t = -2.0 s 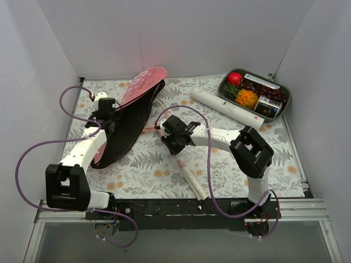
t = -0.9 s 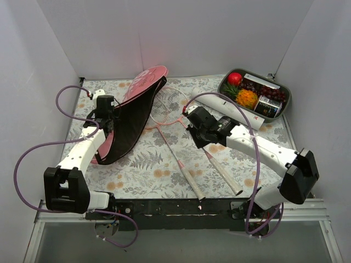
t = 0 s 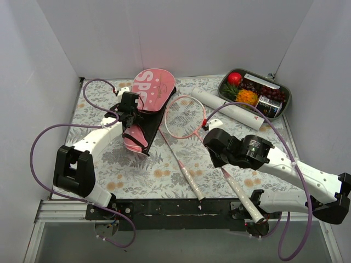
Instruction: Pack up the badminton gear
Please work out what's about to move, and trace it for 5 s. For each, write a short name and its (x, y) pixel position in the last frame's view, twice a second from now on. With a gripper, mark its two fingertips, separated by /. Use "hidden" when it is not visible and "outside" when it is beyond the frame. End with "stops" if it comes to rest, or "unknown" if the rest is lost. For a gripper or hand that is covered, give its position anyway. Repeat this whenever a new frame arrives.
pink racket bag: (149, 107) (152, 107) (154, 119) (156, 125) (144, 130) (142, 135) (149, 139) (156, 142) stops
pink badminton racket: (212, 155) (200, 161) (182, 154) (172, 134) (158, 127) (158, 131) (164, 136) (170, 141) stops
robot's left gripper: (135, 118)/(136, 118) (141, 117)/(142, 117) (146, 136)/(147, 135) (156, 149)/(157, 149) (160, 148)/(161, 148) (164, 152)/(165, 152) (169, 162)/(170, 162) (171, 166)/(172, 166) stops
robot's right gripper: (213, 158)/(213, 158) (200, 164)/(200, 164) (181, 158)/(181, 158) (173, 136)/(173, 136) (156, 129)/(156, 129) (159, 126)/(167, 122) (190, 151)/(198, 147) (199, 171)/(205, 168) (199, 180)/(205, 178) (199, 183)/(203, 181) (200, 178)/(203, 177)

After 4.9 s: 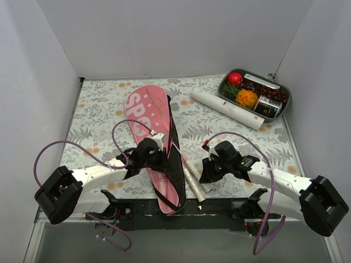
pink racket bag: (156, 142) (152, 144) (153, 146) (155, 145) (156, 143) (155, 142) (163, 149) (159, 145) (153, 141) (150, 141) (147, 140)
pink badminton racket: (170, 140) (160, 139) (161, 143) hidden hidden hidden hidden hidden (151, 141) (147, 141) (146, 141)
pink badminton racket: (166, 142) (168, 144) (168, 144) (169, 144) (169, 144) (171, 145) (175, 147) (177, 146) stops
robot's left gripper: (171, 166)/(172, 167) (172, 165)/(173, 165) (171, 168)/(172, 168) (170, 172)/(171, 173) (172, 167)/(173, 167) (170, 168)/(171, 169) (167, 172)/(168, 172) (153, 161)/(154, 161) (142, 155)/(143, 155) (138, 153)/(139, 153) (140, 152)/(141, 152)
robot's right gripper: (200, 180)/(203, 179) (194, 175)/(196, 174) (185, 186)/(188, 184) (181, 193)/(184, 191) (169, 196)/(171, 195) (168, 198)/(171, 195) (166, 186)/(173, 179) (187, 151)/(199, 147) (176, 141)/(187, 137) (177, 143)/(182, 140) (176, 143)/(176, 143)

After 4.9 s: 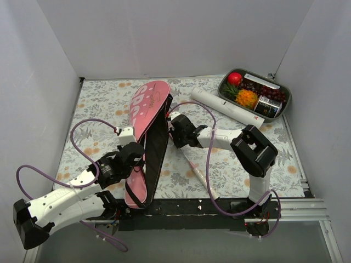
pink racket bag: (147, 140) (150, 139) (152, 137) (153, 137) (153, 137) (154, 137) (154, 137) (154, 138) (153, 138) (151, 140) (150, 141)
pink badminton racket: (146, 141) (148, 139) (150, 138) hidden hidden (153, 138) (153, 138) hidden hidden hidden hidden
pink badminton racket: (178, 145) (186, 155) (195, 170) (205, 188) (203, 182) (192, 180) (185, 173) (174, 157) (161, 139) (159, 140) (157, 142)
robot's left gripper: (139, 152)/(141, 152) (143, 151)/(144, 151) (147, 150)/(149, 150) (150, 150)/(151, 150) (151, 151)/(152, 150) (151, 150)/(152, 150) (152, 151)/(153, 151) (155, 152)/(156, 152) (160, 155)/(162, 155) (162, 156)/(163, 157) (163, 158)/(164, 158)
robot's right gripper: (176, 143)/(176, 143) (179, 146)/(179, 146) (195, 166)/(195, 166) (206, 184)/(206, 184) (207, 183)/(207, 183) (190, 176)/(190, 176) (182, 169)/(182, 169) (171, 148)/(171, 148) (158, 132)/(158, 132) (149, 136)/(153, 134) (170, 141)/(179, 138)

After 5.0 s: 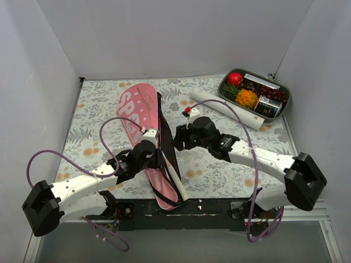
pink racket bag: (150, 141) (153, 141) (155, 140) (154, 140) (154, 140) (155, 140) (162, 141) (170, 146) (175, 150) (179, 150) (187, 151)
pink badminton racket: (157, 142) (159, 142) (160, 141) (160, 141) (158, 141) hidden (166, 143) (170, 147) (174, 151) (175, 152) hidden
robot's left gripper: (163, 158)/(164, 158) (165, 158)/(166, 158) (165, 158)/(167, 158) (165, 158)/(167, 158) (165, 159)/(167, 159) (164, 161)/(166, 161) (168, 160)/(169, 161) (173, 169)/(174, 170) (176, 174)/(177, 175) (172, 170)/(178, 173) (171, 163)/(181, 169)
robot's right gripper: (172, 143)/(181, 139) (184, 171)/(191, 168) (178, 181)/(184, 178) (177, 186)/(180, 184) (172, 184)/(172, 184) (163, 187)/(163, 187) (169, 168)/(178, 163) (193, 143)/(204, 141) (187, 137)/(196, 135) (193, 132)/(193, 132) (206, 142)/(206, 142)

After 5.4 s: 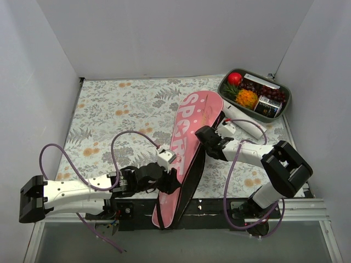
pink racket bag: (189, 153) (193, 153) (197, 154) (197, 156) (197, 157) (190, 156) (180, 155) stops
robot's left gripper: (174, 179)/(181, 184) (180, 191)/(184, 193) (184, 188)/(189, 189) (170, 173)/(175, 174) (147, 154)/(153, 154) (148, 142)/(154, 142) (152, 144)/(157, 144) (175, 176)/(176, 176) (175, 178)/(176, 178) (166, 168)/(167, 168) (157, 161)/(159, 161)
robot's right gripper: (208, 141)/(208, 141) (210, 140)/(210, 140) (214, 141)/(214, 141) (215, 143)/(215, 143) (220, 159)/(220, 159) (204, 154)/(215, 161) (206, 152)/(219, 158) (199, 126)/(210, 127) (184, 122)/(193, 121) (189, 126)/(198, 126) (197, 134)/(207, 135)

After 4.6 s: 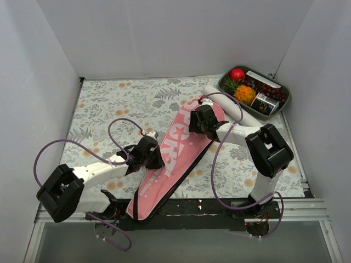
robot's left gripper: (163, 164)/(164, 164) (157, 161)/(158, 160) (159, 154)/(162, 154) (181, 131)/(187, 130) (188, 134)/(193, 133) (188, 134)/(193, 134) (188, 134)/(193, 134) (188, 134)/(193, 133) (191, 133)/(195, 132) stops
robot's right gripper: (190, 127)/(200, 128) (200, 136)/(211, 137) (224, 139)/(239, 140) (223, 137)/(235, 135) (225, 138)/(233, 136) (222, 134)/(228, 132) (221, 134)/(225, 132) (223, 134)/(223, 134) (218, 139)/(218, 139) (198, 162)/(198, 162) (175, 195)/(175, 195)

